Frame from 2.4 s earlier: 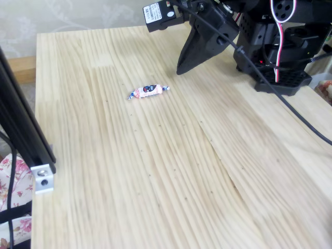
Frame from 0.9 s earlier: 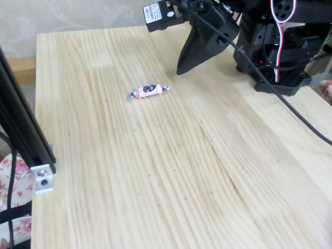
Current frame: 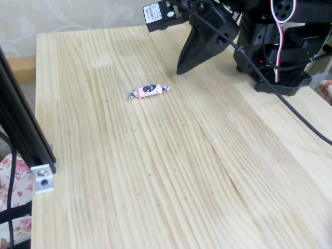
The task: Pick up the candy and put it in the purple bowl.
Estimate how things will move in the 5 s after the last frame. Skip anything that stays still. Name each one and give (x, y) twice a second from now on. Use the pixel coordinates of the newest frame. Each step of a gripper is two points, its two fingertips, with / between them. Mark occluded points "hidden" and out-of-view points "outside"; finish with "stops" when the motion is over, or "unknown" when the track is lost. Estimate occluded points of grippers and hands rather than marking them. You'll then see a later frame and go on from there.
black robot gripper: (178, 74)/(178, 70) (178, 74)/(178, 70) (178, 74)/(178, 70) (178, 74)/(178, 70) (179, 75)/(178, 71) (179, 76)/(179, 72) (179, 76)/(179, 72) (179, 76)/(179, 71) (178, 72)/(178, 68) (177, 69)/(177, 64) (165, 72)/(164, 67)

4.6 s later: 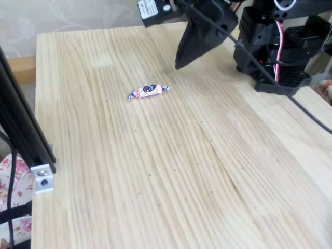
pink and blue wrapped candy: (149, 91) (149, 91) (149, 91) (149, 91) (149, 91) (149, 93) (149, 94) (148, 90) (147, 78) (156, 61) (176, 42)
black robot gripper: (177, 68)/(176, 64) (162, 73)/(161, 67) (159, 77)/(155, 65) (157, 82)/(150, 65) (156, 95)/(147, 76) (155, 97)/(148, 81) (154, 99)/(149, 87) (152, 95)/(149, 85) (150, 83)/(148, 74) (160, 67)/(157, 57) (183, 50)/(178, 38)

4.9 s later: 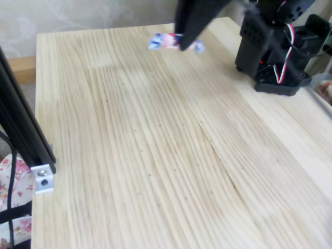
black robot gripper: (183, 50)/(178, 38) outside outside outside outside outside outside outside outside (181, 57)/(178, 52) (181, 64)/(179, 59)

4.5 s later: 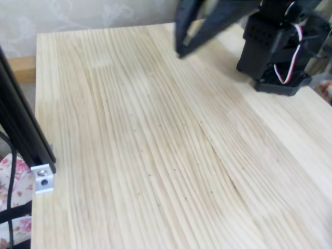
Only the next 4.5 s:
black robot gripper: (181, 57)/(178, 52) (181, 64)/(179, 59) (181, 70)/(180, 66) (181, 76)/(181, 72) (181, 79)/(180, 74) (180, 77)/(179, 73) (179, 75)/(178, 71) stops

